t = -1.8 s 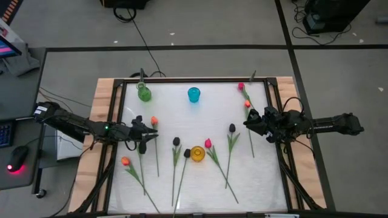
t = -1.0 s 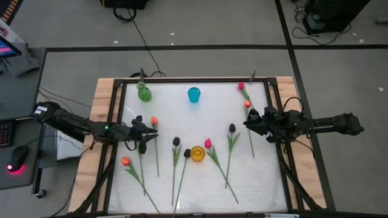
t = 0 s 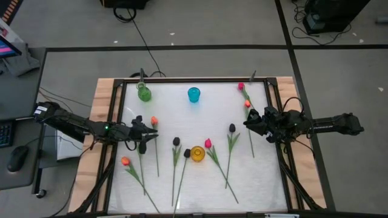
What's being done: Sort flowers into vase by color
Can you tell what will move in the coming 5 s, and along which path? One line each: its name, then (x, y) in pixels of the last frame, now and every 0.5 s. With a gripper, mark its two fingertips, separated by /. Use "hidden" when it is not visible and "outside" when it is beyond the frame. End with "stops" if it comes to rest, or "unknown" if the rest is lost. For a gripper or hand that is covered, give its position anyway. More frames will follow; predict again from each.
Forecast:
robot's right gripper: (246, 126)/(243, 123) (246, 125)/(243, 123) (246, 125)/(243, 123) (246, 125)/(243, 123) (245, 123)/(243, 120) (245, 123)/(243, 120) (245, 120)/(243, 118) (245, 115)/(243, 113) stops

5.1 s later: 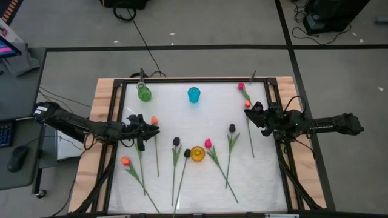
robot's right gripper: (245, 113)/(244, 110) (245, 113)/(244, 110) (246, 113)/(245, 109) (248, 110)/(247, 106) (235, 111)/(235, 106) (225, 109)/(226, 104) (238, 100)/(241, 97) (253, 96)/(257, 94) (250, 92)/(254, 91) (244, 99)/(249, 96) (243, 99)/(247, 96)

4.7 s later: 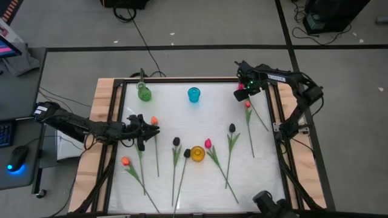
pink tulip: (251, 104) (251, 104) (251, 104) (250, 100) (244, 90) (225, 62) (211, 64) (197, 65) (197, 67) (198, 68) (198, 70)
robot's right gripper: (243, 99)/(249, 97) (242, 99)/(246, 97) (244, 99)/(246, 98) (245, 100)/(246, 100) (238, 84)/(239, 84) (221, 60)/(221, 60) (198, 64)/(198, 64) (194, 63)/(194, 62) (196, 66)/(196, 65) stops

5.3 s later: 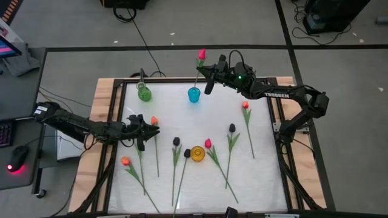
pink tulip: (198, 71) (198, 74) (198, 73) (196, 80) (199, 82) (201, 84) stops
robot's right gripper: (197, 68)/(197, 67) (196, 71)/(196, 70) (196, 71)/(197, 69) (195, 73)/(197, 70) (195, 74)/(198, 69) (196, 78)/(199, 70) (193, 72)/(197, 62) (200, 67)/(204, 56) (216, 80)/(220, 70) (219, 112)/(223, 104) (235, 120)/(244, 115)

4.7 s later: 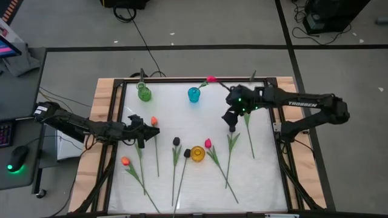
orange tulip: (248, 127) (248, 127) (248, 127) (248, 127) (248, 126) (248, 127) (249, 126) (240, 118) (231, 114) (222, 110) (212, 124)
robot's right gripper: (222, 118)/(228, 111) (241, 118)/(251, 115) (240, 117)/(249, 116) (242, 119)/(250, 118) (241, 121)/(249, 120) (244, 118)/(244, 118) (244, 118)/(244, 118) (236, 109)/(236, 109) (230, 104)/(230, 104) (222, 109)/(222, 109) (211, 123)/(211, 123)

